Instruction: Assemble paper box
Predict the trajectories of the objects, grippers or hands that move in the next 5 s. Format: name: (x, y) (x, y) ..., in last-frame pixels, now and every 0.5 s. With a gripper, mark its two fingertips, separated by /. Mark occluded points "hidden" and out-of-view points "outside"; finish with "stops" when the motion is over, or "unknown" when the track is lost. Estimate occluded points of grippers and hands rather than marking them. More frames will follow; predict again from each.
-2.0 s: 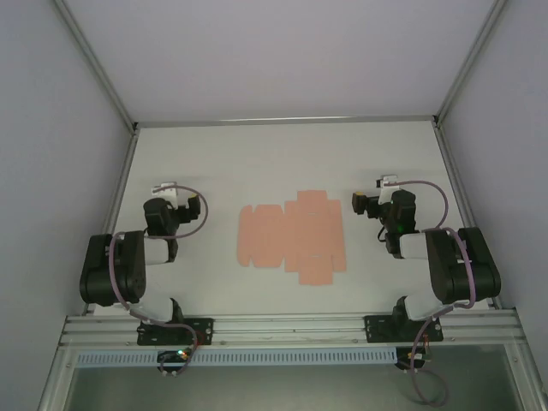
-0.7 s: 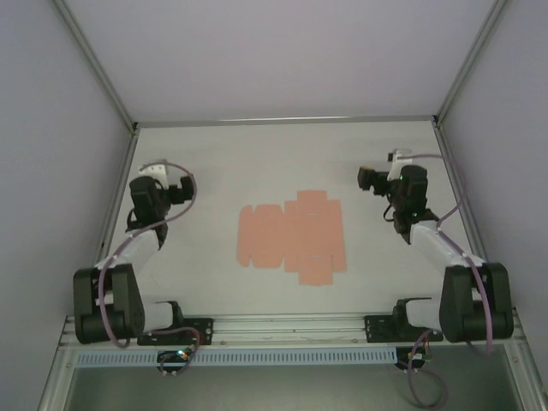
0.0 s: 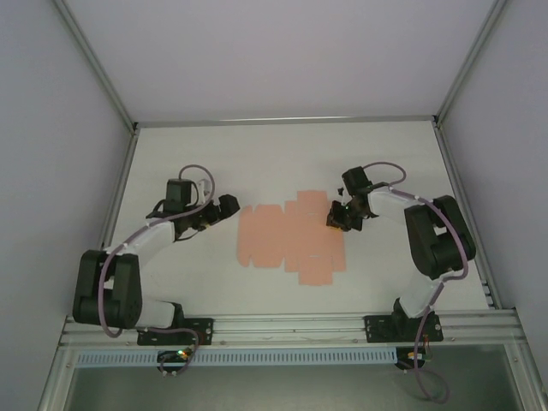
salmon pink paper box: (293, 237) (293, 235) (295, 228) (293, 203) (293, 190) (294, 188) (292, 190) (287, 190) (284, 200) (282, 217) (281, 231)
robot's left gripper: (218, 215)/(238, 204) (239, 226)/(257, 216) (256, 218)/(259, 215) (256, 193)/(256, 193) (249, 185)/(249, 185) (246, 183)/(247, 184) (244, 184)/(244, 184) (243, 187)/(243, 187) (239, 193)/(240, 193) (215, 220)/(239, 211) (229, 186)/(244, 178)
robot's right gripper: (330, 224)/(332, 225) (330, 223)/(331, 223) (331, 219)/(332, 220) (343, 188)/(354, 194) (343, 183)/(348, 183) (344, 189)/(346, 189) (340, 201)/(341, 201) (339, 201)/(339, 201) (316, 194)/(316, 194) (306, 198)/(306, 198) (297, 196)/(297, 195)

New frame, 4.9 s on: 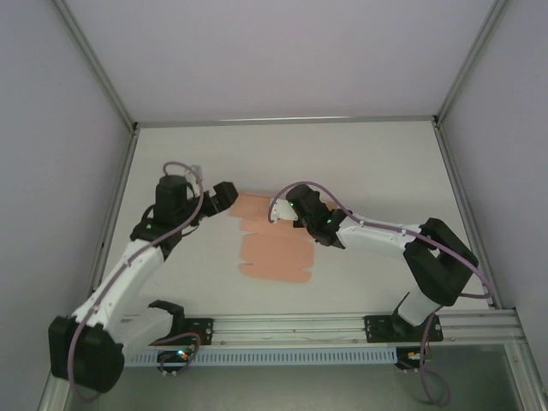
robot's left gripper: (215, 197)/(234, 187) (252, 189)/(261, 184) (248, 181)/(260, 178) (250, 189)/(260, 189) (260, 198)/(268, 197) (271, 187)/(275, 185) (277, 181)/(282, 177) (230, 198)/(248, 192) (235, 220)/(243, 217) (243, 216)/(246, 216) (253, 215)/(254, 215)

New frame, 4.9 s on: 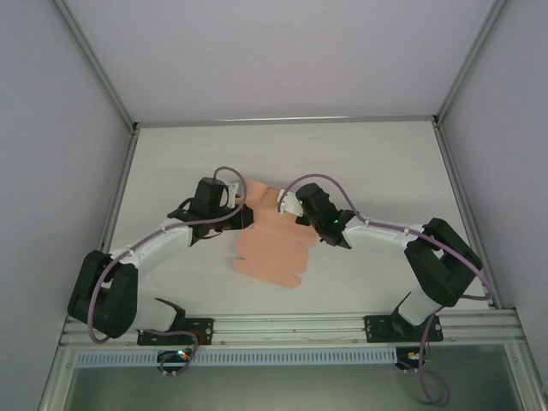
robot's left gripper: (253, 214)/(254, 214) (260, 218)/(267, 218) (269, 221)/(277, 221) (275, 221)/(283, 220) (257, 218)/(272, 218) (238, 236)/(250, 233) (249, 239)/(253, 238) (249, 239)/(255, 237) (216, 215)/(238, 209) (232, 186)/(245, 189) (244, 198)/(249, 201)

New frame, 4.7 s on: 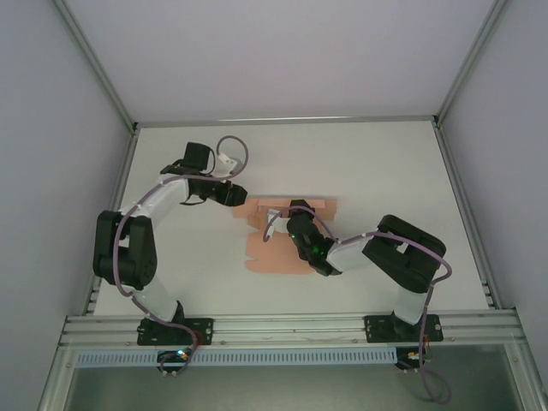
robot's left gripper: (238, 192)/(248, 196) (245, 198)/(249, 201) (244, 206)/(252, 210) (240, 209)/(250, 212) (225, 211)/(238, 214) (226, 204)/(241, 208) (243, 207)/(246, 208) (239, 210)/(245, 211) (244, 203)/(248, 203) (257, 204)/(264, 203) (261, 208)/(270, 207)

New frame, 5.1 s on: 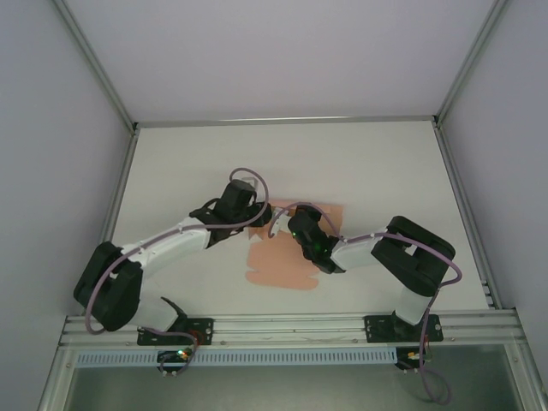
salmon pink paper box: (289, 241) (291, 236) (292, 232) (293, 229) stops
robot's left gripper: (255, 208)/(269, 208) (182, 206)/(209, 194) (243, 214)/(259, 217) (257, 213)/(267, 217) (258, 219)/(267, 224) (259, 210)/(269, 216) (263, 207)/(274, 216) (269, 205)/(279, 213) (271, 203)/(279, 209) (274, 202)/(275, 203) (275, 203)/(282, 208)

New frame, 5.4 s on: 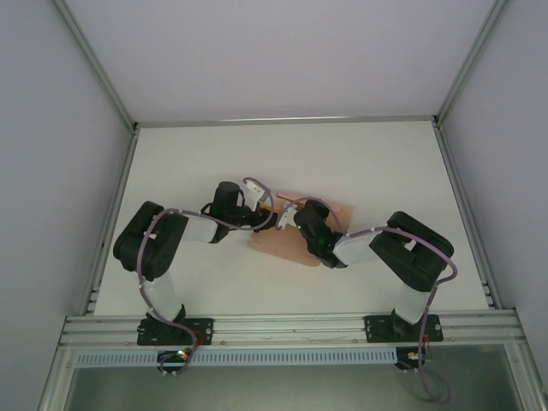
salmon pink paper box: (298, 228) (302, 229) (301, 229) (297, 228) (294, 226) (292, 223) (289, 219) (291, 220) (295, 218) (295, 209) (289, 206)
robot's left gripper: (277, 209)/(282, 213) (278, 209)/(284, 213) (279, 206)/(285, 210) (281, 198)/(285, 200) (280, 194)/(282, 195) (279, 188)/(282, 190) (280, 186)/(286, 190) (286, 188)/(287, 189) (284, 196)/(284, 196) (282, 180)/(282, 180) (279, 178)/(283, 180)
robot's right gripper: (312, 200)/(312, 200) (310, 196)/(310, 196) (311, 199)/(311, 199) (310, 200)/(310, 200) (303, 205)/(305, 201) (306, 195)/(306, 195) (307, 194)/(308, 194) (309, 195)/(309, 195) (312, 189)/(341, 170) (326, 202)/(347, 193) (322, 196)/(323, 195)

